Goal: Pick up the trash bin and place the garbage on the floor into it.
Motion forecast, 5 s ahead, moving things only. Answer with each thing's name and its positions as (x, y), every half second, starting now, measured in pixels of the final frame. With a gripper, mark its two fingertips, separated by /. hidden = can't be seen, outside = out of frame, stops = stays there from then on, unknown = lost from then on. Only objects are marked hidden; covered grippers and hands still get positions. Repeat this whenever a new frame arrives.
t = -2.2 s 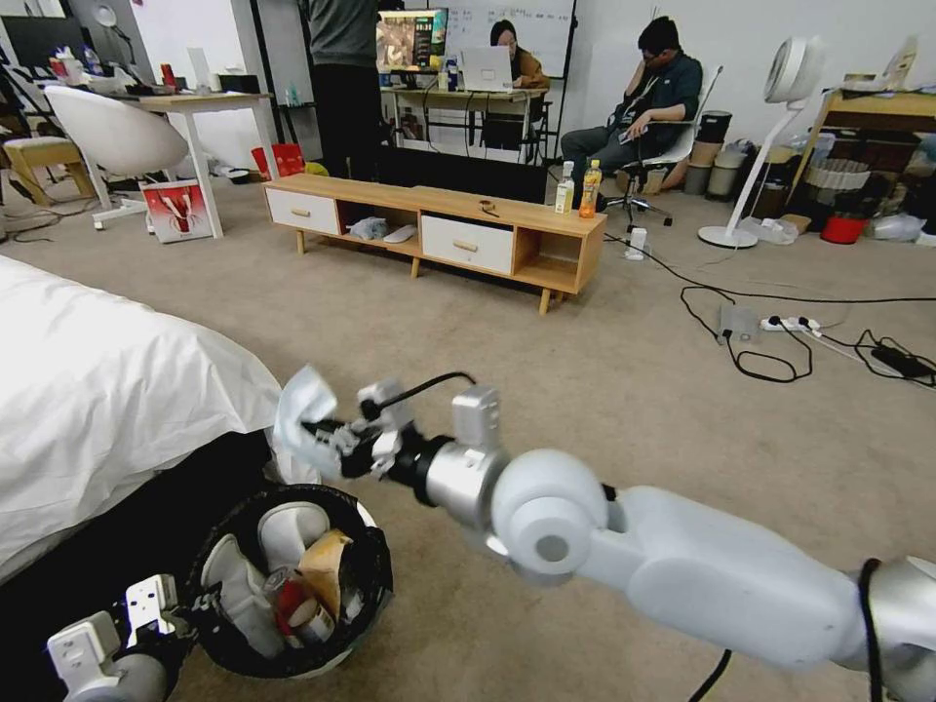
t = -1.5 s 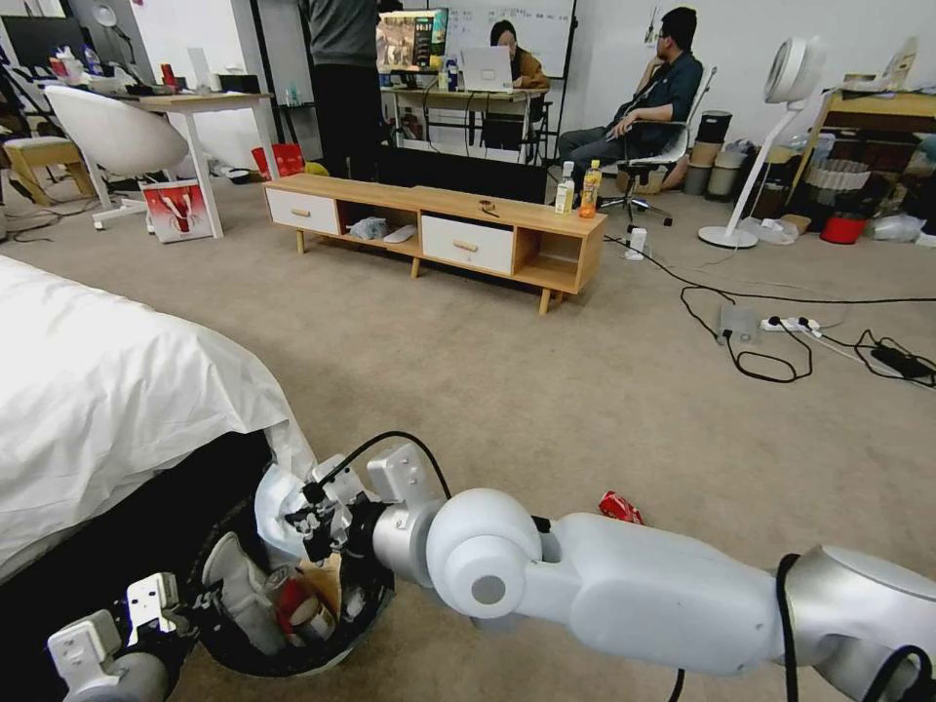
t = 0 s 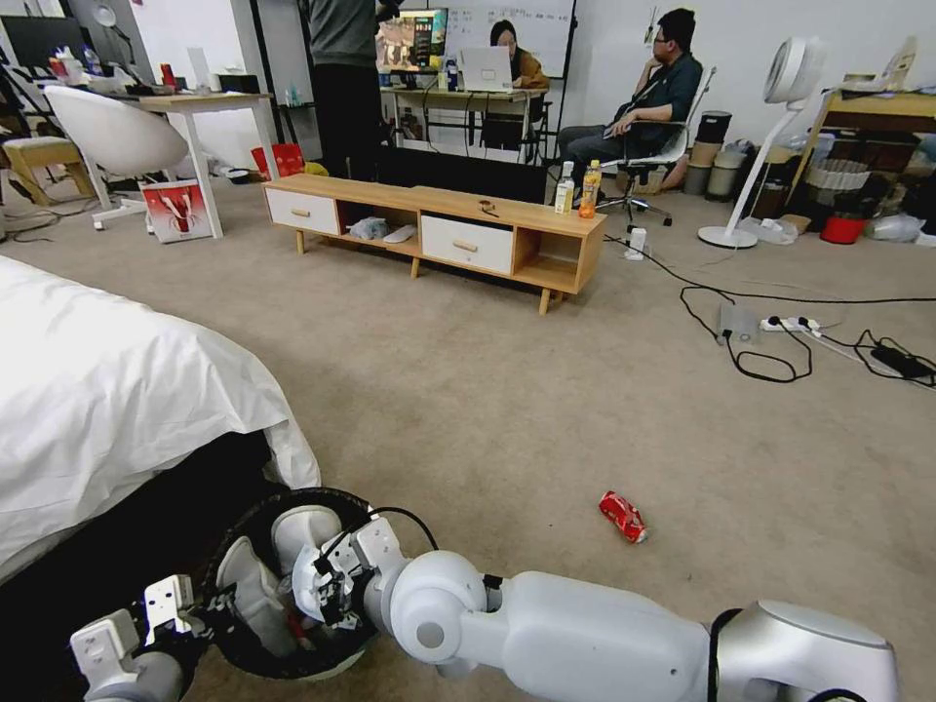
trash bin with black liner: (297, 585) (297, 586) (297, 587) (298, 588) (297, 589) (288, 594) (267, 609) (265, 613) (280, 611) (292, 607) (295, 605)
light blue face mask: (320, 582) (317, 589) (321, 602) (324, 616) (324, 627) (313, 633) (292, 650) (288, 656) (300, 656) (311, 650) (314, 648)
robot's left gripper: (229, 590)/(231, 589) (228, 592)/(230, 591) (227, 592)/(229, 591) (226, 592)/(228, 591) (227, 593)/(229, 592) (219, 596)/(221, 595) (182, 618)/(185, 616) (180, 625)/(182, 623) (199, 621)/(201, 620) (211, 614)/(214, 612) (215, 608)/(217, 607)
robot's right gripper: (325, 593)/(324, 593) (339, 575)/(315, 592) (357, 554)/(302, 594) (366, 537)/(308, 577) (387, 529)/(330, 566) (450, 446)/(392, 470) (577, 289)/(515, 294) (754, 316)/(668, 323) (802, 410)/(703, 409) (807, 442)/(709, 435) (818, 444)/(718, 438)

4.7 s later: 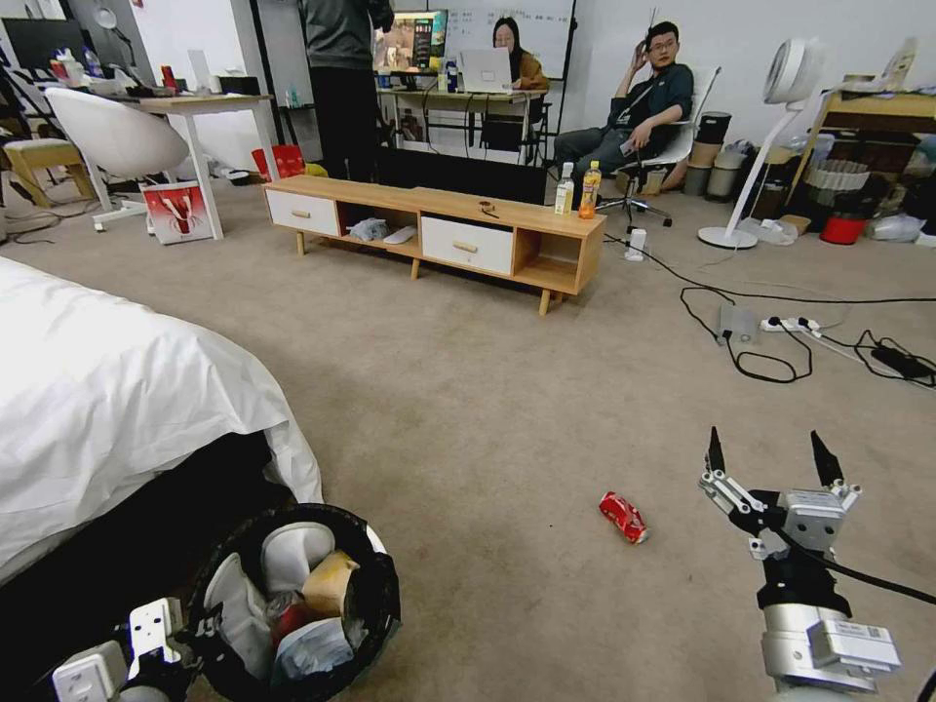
crushed red soda can: (623, 518) (598, 511) (573, 504) (563, 502) (565, 506) (572, 529) (575, 547) (579, 560) (586, 585) (591, 603) (591, 603)
robot's right gripper: (813, 443)/(714, 436) (819, 447)/(719, 440) (819, 445)/(719, 439) (813, 448)/(713, 441) (811, 451)/(712, 444) (812, 453)/(713, 446) (814, 452)/(714, 445) (816, 452)/(716, 445) (818, 450)/(717, 443) (798, 442)/(704, 439) (688, 518)/(622, 523)

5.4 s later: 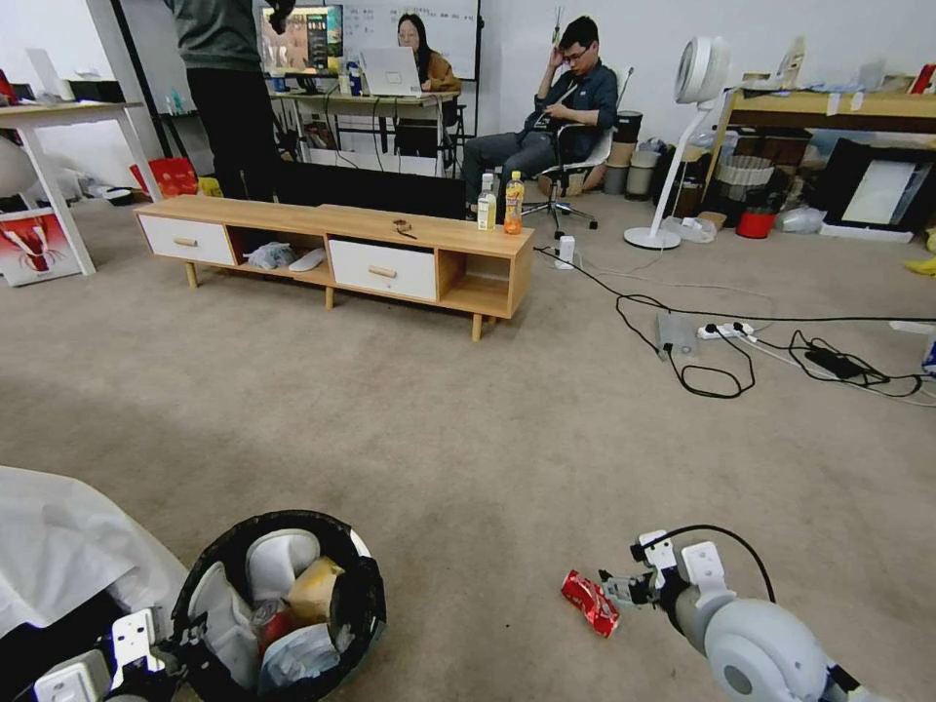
trash bin with black liner: (279, 611) (279, 613) (283, 615) (289, 616) (291, 616) (292, 616) (292, 617) (294, 611) (295, 604) (295, 592) (297, 580)
light blue face mask: (300, 655) (300, 657) (303, 658) (310, 658) (312, 658) (312, 658) (313, 659) (314, 653) (315, 644) (317, 632) (317, 621)
crushed red soda can: (591, 603) (591, 603) (591, 603) (591, 603) (591, 603) (585, 600) (591, 596) (596, 557) (562, 467) (474, 392) (336, 413)
robot's left gripper: (199, 620)/(201, 619) (197, 626)/(200, 625) (209, 625)/(212, 624) (214, 624)/(216, 622) (216, 622)/(219, 621) (218, 622)/(220, 621) (219, 622)/(221, 621) (221, 617)/(224, 616) (221, 608)/(223, 607) (222, 597)/(224, 596) (222, 585)/(225, 584)
robot's right gripper: (660, 560)/(602, 575) (649, 581)/(596, 604) (636, 600)/(587, 621) (636, 600)/(591, 618) (624, 598)/(581, 616) (608, 603)/(575, 617) (602, 612)/(593, 615) (612, 574)/(607, 576) (578, 492)/(573, 494) (480, 396)/(474, 399) (333, 408)/(326, 412)

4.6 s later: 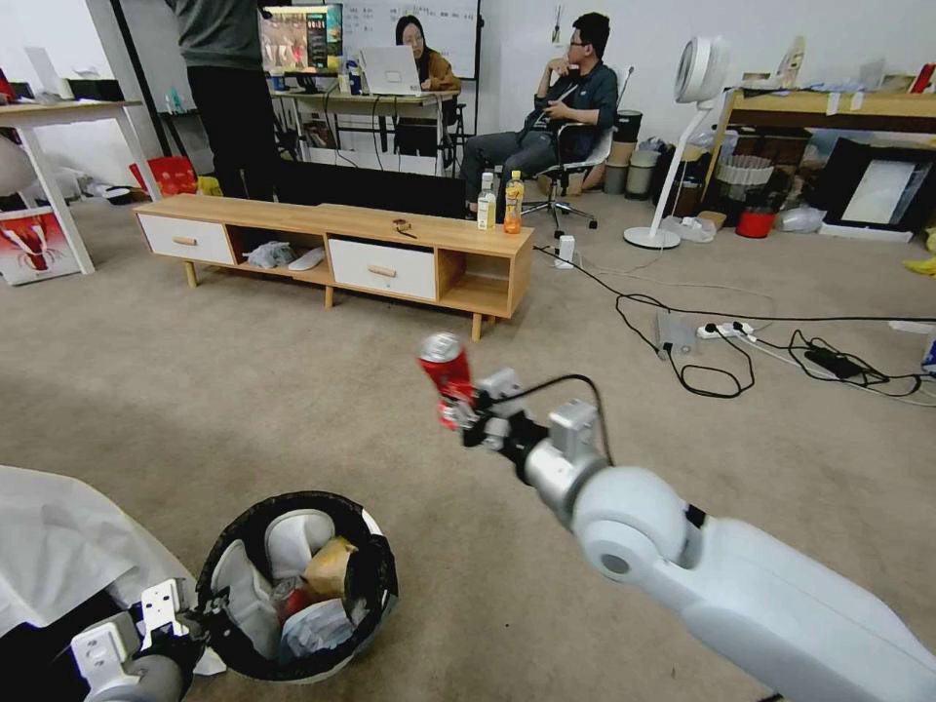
trash bin with black liner: (295, 588) (297, 578) (296, 574) (296, 571) (297, 573) (299, 575) (300, 577) (298, 579) (296, 582) (282, 585) (268, 590)
light blue face mask: (317, 629) (317, 619) (318, 616) (319, 613) (320, 616) (322, 618) (320, 622) (314, 629) (309, 631) (293, 636) (277, 644)
crushed red soda can: (452, 382) (307, 421) (298, 468) (290, 516) (292, 538) (300, 556) (317, 583) (326, 600) (321, 600) (310, 603) (298, 610)
robot's left gripper: (222, 594)/(224, 593) (222, 584)/(225, 583) (219, 577)/(222, 576) (223, 577)/(225, 576) (225, 580)/(227, 579) (229, 581)/(232, 580) (230, 582)/(232, 581) (228, 585)/(231, 584) (224, 586)/(226, 585) (203, 595)/(205, 593) (189, 599)/(191, 598)
robot's right gripper: (452, 388)/(446, 391) (313, 427)/(306, 431) (279, 499)/(272, 504) (293, 526)/(287, 531) (300, 546)/(294, 551) (314, 559)/(303, 567) (340, 539)/(295, 574) (346, 515)/(294, 554) (398, 444)/(346, 476) (517, 347)/(453, 366) (710, 293)/(629, 297)

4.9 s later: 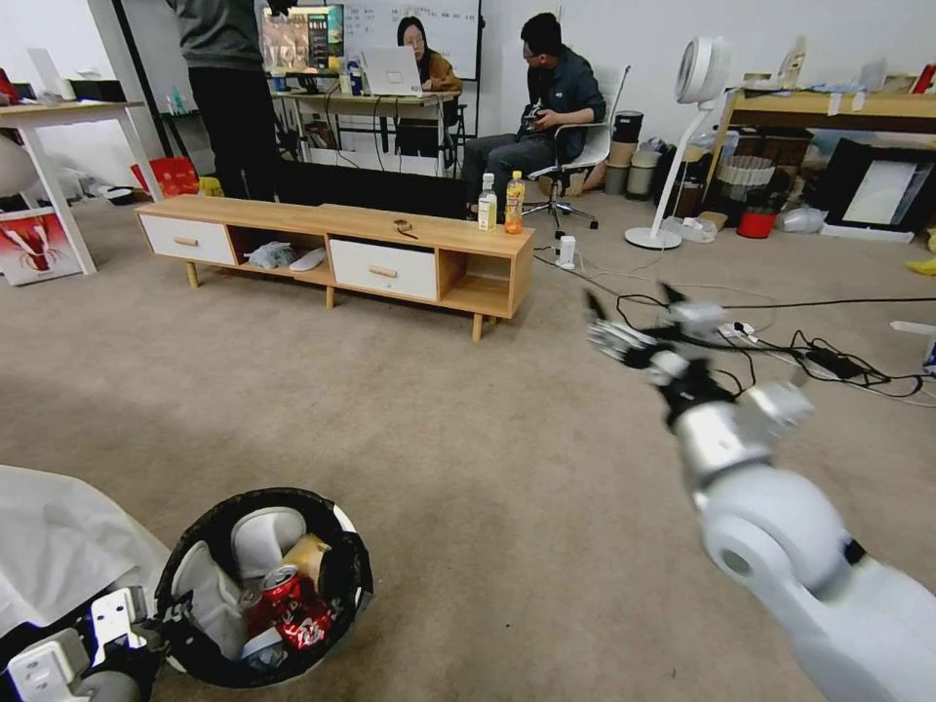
trash bin with black liner: (265, 588) (279, 597) (292, 597) (306, 597) stops
light blue face mask: (275, 642) (287, 651) (301, 651) (314, 651) stops
crushed red soda can: (295, 608) (309, 617) (322, 619) (335, 620) stops
robot's left gripper: (184, 599)/(187, 598) (197, 603)/(199, 602) (216, 602)/(218, 601) (227, 600)/(229, 599) (233, 597)/(236, 596) (235, 597)/(238, 596) (237, 597)/(239, 596) (237, 597)/(239, 596) stops
robot's right gripper: (666, 289)/(590, 295) (820, 348)/(717, 351) (844, 432)/(732, 428) (799, 451)/(698, 451) (784, 461)/(687, 462) (790, 463)/(692, 463) (798, 464)/(699, 462) (795, 464)/(697, 462) (786, 463)/(690, 462) (773, 464)/(680, 465) (771, 465)/(679, 466)

